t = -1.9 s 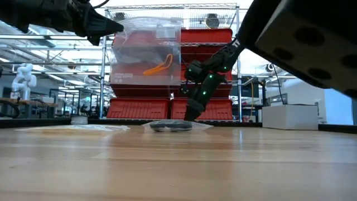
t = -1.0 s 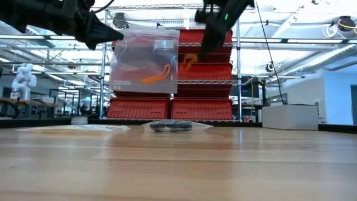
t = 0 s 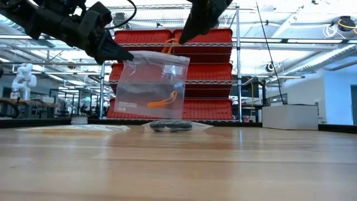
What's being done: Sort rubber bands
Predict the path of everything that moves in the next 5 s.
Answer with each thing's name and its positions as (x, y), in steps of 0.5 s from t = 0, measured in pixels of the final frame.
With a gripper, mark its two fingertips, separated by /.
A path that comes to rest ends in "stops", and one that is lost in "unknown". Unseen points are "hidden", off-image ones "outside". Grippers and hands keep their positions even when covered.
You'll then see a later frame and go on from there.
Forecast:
clear zip bag: (152, 84) (154, 86) (156, 86) (157, 85) (158, 86) (158, 87) stops
orange rubber band bundle: (163, 100) (166, 101) (168, 102) (169, 101) (169, 102) (170, 103) (170, 103) (170, 103) (170, 102) (170, 102) (172, 104)
orange rubber band: (170, 46) (166, 46) (161, 47) (165, 44) (161, 41) (161, 41) (163, 43) (166, 43) (166, 44) (164, 47) (159, 56)
robot's right gripper: (179, 43)/(179, 43) (177, 34)/(177, 34) (176, 49)/(176, 49) (174, 38)/(174, 38) (174, 37)/(174, 37) (174, 37)/(174, 37) (176, 37)/(176, 37) (179, 38)/(179, 38) (181, 40)/(181, 40) (179, 49)/(179, 49) (169, 55)/(169, 55)

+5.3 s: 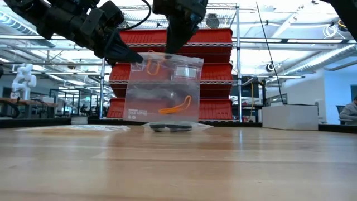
clear zip bag: (164, 88) (161, 88) (163, 87) (160, 75) (156, 54) (150, 44) (149, 49) stops
orange rubber band bundle: (176, 107) (171, 109) (171, 107) (168, 94) (166, 71) (160, 60) (158, 66) stops
orange rubber band: (155, 63) (166, 77) (176, 104) (171, 92) (169, 69) (164, 59) (162, 63) stops
robot's left gripper: (142, 60)/(142, 60) (142, 59)/(142, 59) (142, 62)/(142, 62) (136, 52)/(136, 52) (129, 33)/(129, 33) (124, 24)/(124, 24) (123, 29)/(123, 28) stops
robot's right gripper: (167, 58)/(167, 58) (172, 59)/(171, 61) (185, 29)/(183, 31) (199, 77)/(199, 77) (193, 108)/(193, 108) (182, 113)/(181, 111) (177, 122)/(175, 122) (177, 126)/(176, 125) (181, 112)/(181, 112) (176, 113)/(175, 113) (175, 118)/(174, 117)

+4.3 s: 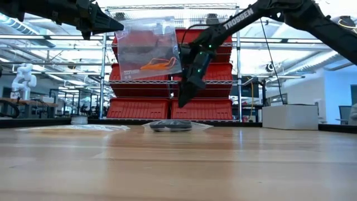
clear zip bag: (148, 49) (148, 49) (148, 49) (148, 50) (147, 51) (146, 53) (142, 60) (140, 64) (140, 65) (138, 70) (138, 69)
orange rubber band bundle: (158, 65) (157, 66) (157, 66) (157, 67) (156, 68) (155, 70) (150, 77) (147, 83) (147, 84) (144, 88) (145, 87)
orange rubber band: (160, 63) (160, 63) (160, 64) (160, 65) (158, 66) (157, 68) (153, 75) (150, 80) (150, 82) (148, 86) (149, 85)
robot's left gripper: (123, 28)/(123, 28) (123, 28)/(123, 28) (122, 30)/(122, 30) (122, 30)/(122, 29) (122, 30)/(122, 30) (122, 32)/(122, 32) (121, 34)/(121, 34) (119, 42)/(119, 42) (119, 43)/(119, 43) (117, 47)/(117, 47) (117, 46)/(118, 46)
robot's right gripper: (179, 108)/(179, 108) (175, 113)/(174, 113) (176, 124)/(175, 123) (176, 124)/(175, 124) (181, 121)/(181, 121) (181, 127)/(181, 127) (197, 125)/(196, 125) (178, 125)/(177, 125) (176, 125)/(176, 125) (192, 129)/(192, 129) (203, 123)/(203, 124)

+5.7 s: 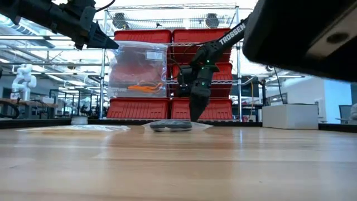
clear zip bag: (138, 69) (138, 69) (139, 72) (146, 72) stops
orange rubber band bundle: (145, 87) (145, 87) (147, 90) (153, 91) (155, 90) (154, 90) (154, 91) (154, 91) (154, 91) (153, 91) (150, 92)
orange rubber band: (149, 85) (149, 85) (151, 89) (157, 90) (158, 88) (158, 89) (158, 89) (158, 89) (158, 89) (157, 89) (155, 90)
orange rubber band: hidden (193, 99) (165, 42) (153, 31) (149, 40) (146, 35) (146, 36) (146, 36) (147, 39) (149, 46) (148, 48)
robot's left gripper: (117, 47)/(117, 47) (118, 46)/(118, 46) (120, 49)/(120, 49) (127, 48)/(127, 48) (126, 48)/(126, 48) (126, 49)/(126, 49) (126, 49)/(126, 49) (126, 49)/(126, 49) (126, 49)/(126, 49) stops
robot's right gripper: (192, 125)/(192, 125) (193, 95)/(193, 95) (175, 40)/(175, 40) (159, 27)/(159, 27) (153, 35)/(153, 35) (150, 29)/(150, 29) (150, 27)/(150, 27) (151, 31)/(151, 31) (153, 40)/(153, 40) (153, 44)/(153, 44) (156, 48)/(156, 48)

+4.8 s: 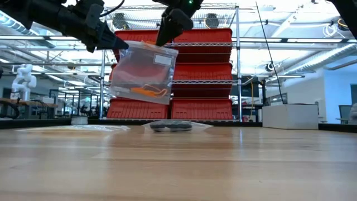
clear zip bag: (143, 72) (147, 73) (149, 74) (150, 76) (151, 77) (159, 74) (172, 68) (188, 68) (235, 66) (293, 77) (297, 101)
orange rubber band bundle: (148, 92) (153, 93) (156, 94) (157, 96) (158, 98) (167, 94) (181, 87) (200, 87) (252, 78) (319, 73) (321, 104)
orange rubber band: (153, 90) (157, 91) (160, 92) (161, 94) (162, 95) (170, 91) (185, 83) (203, 83) (253, 74) (314, 71) (315, 104)
orange rubber band: (148, 46) (147, 50) (147, 54) (149, 58) (151, 63) (160, 68) (174, 73) (192, 82) (245, 74) (306, 75) (307, 108)
robot's left gripper: (127, 47)/(128, 47) (130, 46)/(130, 46) (130, 49)/(131, 49) (130, 49)/(130, 49) (130, 51)/(130, 51) (138, 46)/(138, 46) (146, 43)/(146, 43) (154, 49)/(154, 48) (153, 49)/(154, 46) stops
robot's right gripper: (157, 47)/(157, 47) (154, 46)/(154, 46) (157, 45)/(156, 45) (186, 27)/(186, 30) (193, 51)/(192, 55) (191, 54)/(192, 57) (186, 41)/(186, 41) (190, 41)/(190, 41) (229, 37)/(229, 37) (279, 43)/(279, 43) (254, 87)/(256, 87)

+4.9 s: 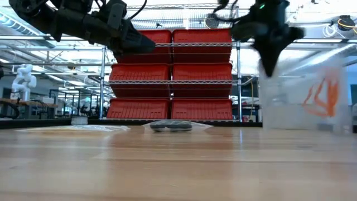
clear zip bag: (307, 95) (258, 124) (266, 133) (266, 133) (267, 133) (267, 133) (267, 133) (249, 121) (224, 102) (197, 74) (195, 71)
orange rubber band bundle: (332, 97) (277, 136) (276, 138) (276, 138) (278, 139) (280, 139) (280, 139) (252, 131) (217, 117) (185, 93) (185, 90)
orange rubber band: (325, 96) (277, 135) (277, 137) (277, 137) (279, 138) (281, 138) (281, 138) (251, 130) (213, 115) (180, 89) (179, 87)
orange rubber band: (316, 102) (271, 134) (272, 136) (272, 136) (274, 137) (276, 137) (276, 137) (256, 129) (227, 114) (196, 90) (195, 87)
robot's left gripper: (153, 49)/(155, 45) (153, 51)/(154, 46) (152, 52)/(153, 47) (152, 52)/(153, 48) (152, 51)/(153, 47) (152, 52)/(153, 47) (152, 52)/(153, 48) (152, 53)/(153, 49) (151, 51)/(151, 50) (164, 46)/(163, 41) (174, 37)/(172, 27)
robot's right gripper: (269, 77)/(269, 77) (219, 94)/(227, 97) (247, 104)/(250, 103) (240, 127)/(235, 126) (234, 127)/(234, 127) (231, 118)/(229, 118) (234, 129)/(228, 130) (231, 128)/(231, 128) (217, 76)/(217, 76) (203, 39)/(203, 39) (203, 41)/(203, 41)

